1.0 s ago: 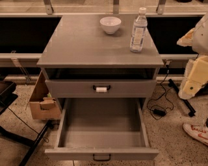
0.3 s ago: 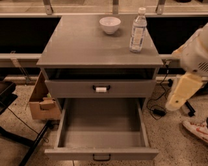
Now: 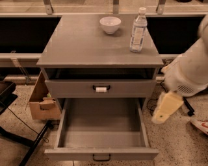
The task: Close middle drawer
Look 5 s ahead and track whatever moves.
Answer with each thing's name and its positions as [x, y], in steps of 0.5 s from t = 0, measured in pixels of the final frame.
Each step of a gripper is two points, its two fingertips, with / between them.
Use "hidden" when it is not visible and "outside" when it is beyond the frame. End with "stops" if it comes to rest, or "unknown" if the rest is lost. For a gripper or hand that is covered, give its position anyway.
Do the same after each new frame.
grey drawer with black handle: [102, 128] [102, 128] [102, 128] [102, 128] [102, 128] [102, 128] [102, 128] [102, 128] [102, 128] [102, 127] [102, 123]
robot gripper: [154, 119]/[158, 122] [140, 139]/[143, 141] [131, 154]/[134, 157] [129, 155]/[133, 158] [129, 156]/[132, 159] [127, 159]/[130, 162] [125, 163]/[128, 165] [123, 165]/[127, 165] [124, 165]/[127, 165] [124, 162]/[126, 164] [123, 152]/[125, 156]

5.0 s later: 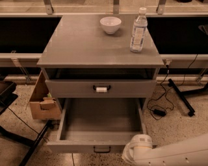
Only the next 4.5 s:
grey drawer with black handle: [102, 123] [102, 119] [102, 114] [102, 112] [102, 109] [102, 105] [102, 103] stops
robot gripper: [123, 152]/[125, 156] [121, 146]/[123, 149] [118, 137]/[120, 140] [118, 133]/[120, 136] [120, 123]/[122, 126] [121, 117]/[123, 120] [121, 115]/[122, 118] [120, 117]/[122, 121] [121, 123]/[123, 126] [123, 128]/[125, 131]

